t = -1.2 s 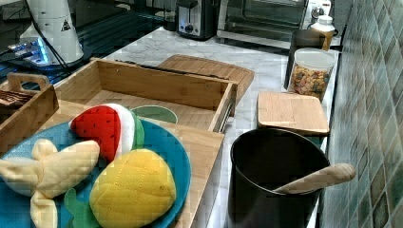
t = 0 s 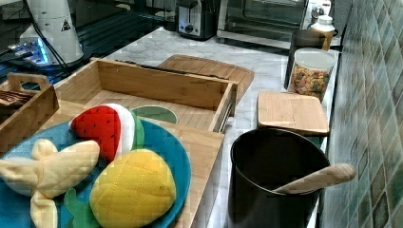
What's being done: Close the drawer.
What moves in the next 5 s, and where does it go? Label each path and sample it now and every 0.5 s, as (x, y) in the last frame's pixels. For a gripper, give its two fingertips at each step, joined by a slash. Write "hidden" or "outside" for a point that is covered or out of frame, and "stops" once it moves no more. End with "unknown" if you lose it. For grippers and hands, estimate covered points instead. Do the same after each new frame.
wooden drawer with black handle: (149, 103) (149, 103) (149, 103) (149, 103) (149, 103) (146, 105) (144, 107) (137, 116) (130, 123) hidden hidden
black robot gripper: outside outside (184, 54)/(186, 52) (180, 61)/(182, 60) (173, 73)/(175, 72) (169, 76)/(171, 74) (166, 78)/(168, 77) (160, 85)/(162, 83) (148, 101)/(150, 99) (133, 120)/(135, 118) (132, 118)/(134, 117)

